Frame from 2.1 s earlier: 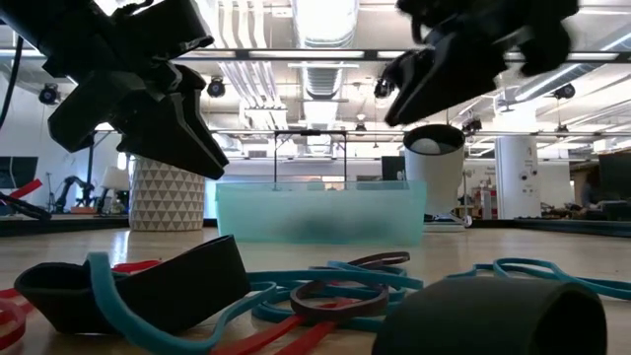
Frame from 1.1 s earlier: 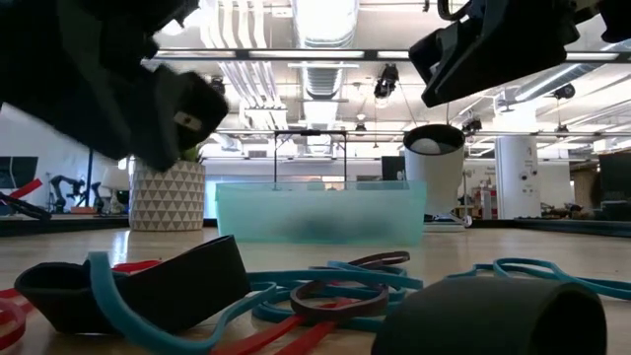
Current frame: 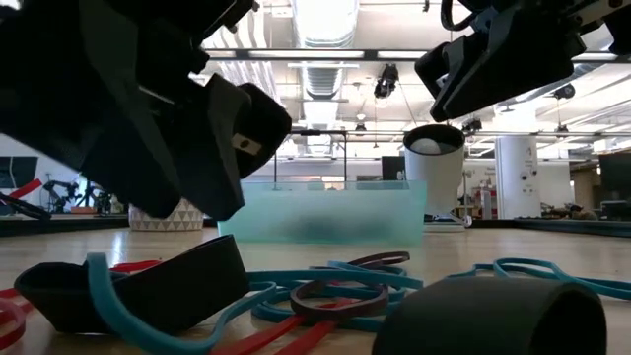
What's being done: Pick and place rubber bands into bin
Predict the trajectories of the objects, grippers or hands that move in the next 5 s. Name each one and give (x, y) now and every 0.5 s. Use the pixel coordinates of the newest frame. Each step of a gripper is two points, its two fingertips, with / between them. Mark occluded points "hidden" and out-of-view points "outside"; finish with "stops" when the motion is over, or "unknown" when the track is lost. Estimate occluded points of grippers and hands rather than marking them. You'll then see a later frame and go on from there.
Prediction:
wide black rubber band: (136, 287) (136, 287) (128, 301) (168, 249) (221, 179) (292, 131) (306, 162) (318, 193) (325, 223) (323, 225) (321, 227)
thin teal rubber band: (177, 298) (177, 298) (165, 306) (156, 307) (148, 306) stops
robot's left gripper: (223, 209)/(173, 200) (249, 182)/(203, 168) (245, 267)/(193, 260) (210, 303)/(166, 301) (199, 183)/(195, 181) (298, 115)/(297, 115) (322, 162)/(322, 163) (319, 168)/(319, 171) (314, 167)/(313, 171) (314, 148)/(309, 150) (288, 105)/(280, 105)
robot's right gripper: (446, 116)/(437, 119) (446, 116)/(437, 119) (448, 119)/(438, 121) (449, 121)/(440, 124) (449, 121)/(440, 124) (450, 123)/(441, 125) (451, 125)/(442, 128) (457, 137)/(448, 138) (567, 115)/(547, 124) outside outside

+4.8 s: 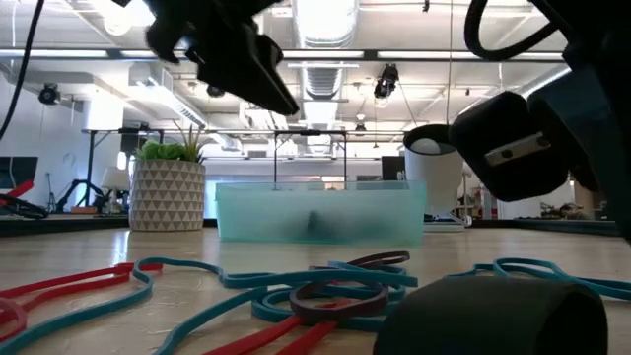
wide black rubber band: hidden hidden hidden hidden (617, 209) (507, 207) (398, 205) (344, 225) (340, 232) stops
robot's left gripper: (296, 115)/(289, 115) (268, 128)/(260, 128) (264, 128)/(256, 129) (264, 127)/(256, 127) (265, 125)/(257, 125) (265, 124)/(257, 125) (248, 137)/(240, 141) (238, 125)/(228, 123) (204, 142)/(178, 131) (206, 221)/(178, 218) (195, 270)/(161, 270)
robot's right gripper: outside outside outside outside (608, 241)/(607, 241) (388, 109)/(388, 109) (350, 161)/(350, 161) (347, 174)/(346, 172) (361, 118)/(353, 117) (410, 107)/(394, 111) (419, 125)/(406, 128)

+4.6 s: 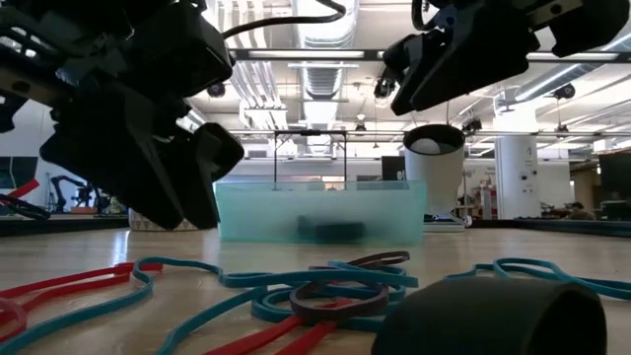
thin teal rubber band: (143, 306) (144, 304) (145, 303) (177, 284) (253, 177) (274, 95) (283, 154) (290, 204) (290, 209) stops
robot's left gripper: (207, 227)/(176, 223) (195, 273)/(161, 274) (171, 280)/(170, 280) (225, 192)/(225, 192) (278, 86)/(278, 86) (287, 44)/(287, 44) (291, 123)/(291, 123) (295, 161)/(296, 164) (245, 124)/(241, 123) (166, 218)/(158, 217) (174, 245)/(169, 244)
robot's right gripper: (413, 108)/(397, 112) (419, 125)/(406, 128) (417, 125)/(407, 127) (418, 127)/(409, 129) (420, 129)/(410, 131) (419, 129)/(410, 130) (419, 129)/(410, 131) (421, 133)/(413, 134) (426, 152)/(417, 152) stops

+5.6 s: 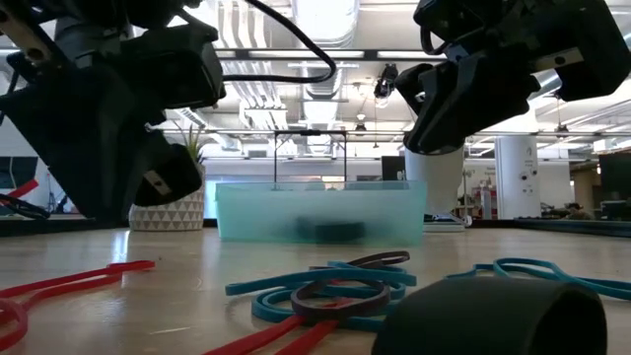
thin red rubber band: (57, 293) (57, 293) (57, 293) (61, 293) (67, 294) (89, 290) (110, 286) (108, 286) (105, 289) (121, 280) (191, 241)
robot's left gripper: (105, 220)/(95, 214) (158, 197)/(151, 190) (144, 203)/(135, 196) (110, 284)/(82, 272) (138, 277)/(98, 265) (178, 290)/(155, 295) (179, 291)/(159, 300) (167, 291)/(133, 293) outside (180, 268)/(180, 268) (220, 182)/(220, 182)

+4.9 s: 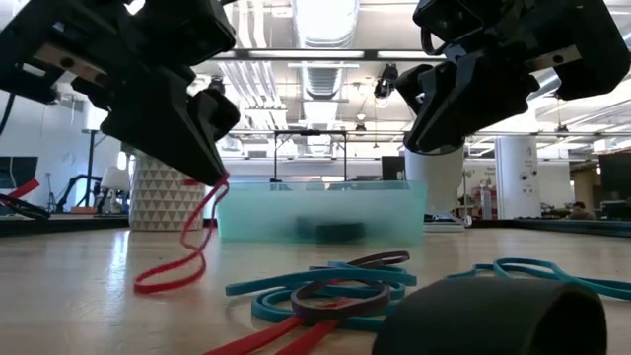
thin red rubber band: (189, 242) (197, 240) (248, 167) (299, 95) (313, 122) (317, 173) (321, 181) (323, 205) hidden hidden hidden
robot's left gripper: (219, 181)/(219, 181) (224, 182)/(224, 182) (265, 100)/(265, 100) (292, 23)/(292, 23) (305, 67)/(305, 67) (312, 139)/(312, 139) (317, 147)/(317, 147) (319, 146)/(320, 149) (325, 145)/(324, 145) (297, 123)/(289, 116) (222, 187)/(210, 181)
robot's right gripper: (420, 148)/(412, 149) (420, 149)/(413, 149) (420, 149)/(412, 149) (420, 149)/(413, 149) (420, 148)/(412, 149) (421, 149)/(413, 150) (421, 149)/(413, 149) (421, 149)/(413, 150) (425, 156)/(417, 156) (416, 173)/(403, 174) (382, 196)/(365, 196)

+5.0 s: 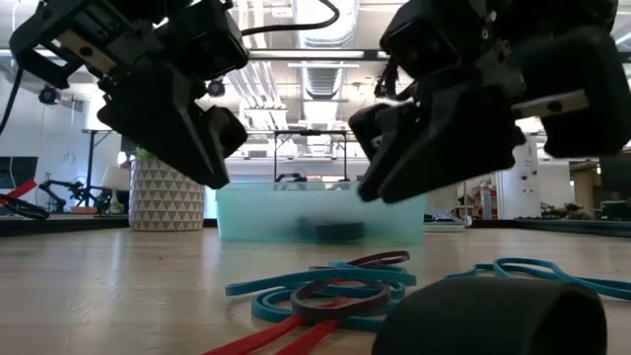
thin dark brown rubber band: (348, 286) (347, 284) (345, 282) (344, 270) (348, 210) (354, 156) (355, 183) (357, 209) hidden hidden hidden
thin red rubber band: (294, 329) (294, 329) (294, 329) (298, 325) (304, 318) stops
robot's left gripper: (222, 187)/(210, 181) (218, 190)/(206, 184) (218, 190)/(206, 184) (219, 190)/(207, 185) (225, 189)/(214, 184) (226, 188)/(215, 183) (228, 186)/(217, 181) (232, 183)/(221, 178) (238, 185)/(227, 181) (226, 145)/(215, 139) (215, 112)/(202, 104)
robot's right gripper: (382, 196)/(365, 196) (399, 242)/(372, 238) (397, 260)/(393, 259) (369, 232)/(369, 232) (360, 160)/(360, 160) (355, 57)/(355, 57) (349, 118)/(349, 118) (363, 148)/(361, 146) (456, 138)/(436, 146) (520, 154)/(490, 161) (516, 199)/(492, 203)

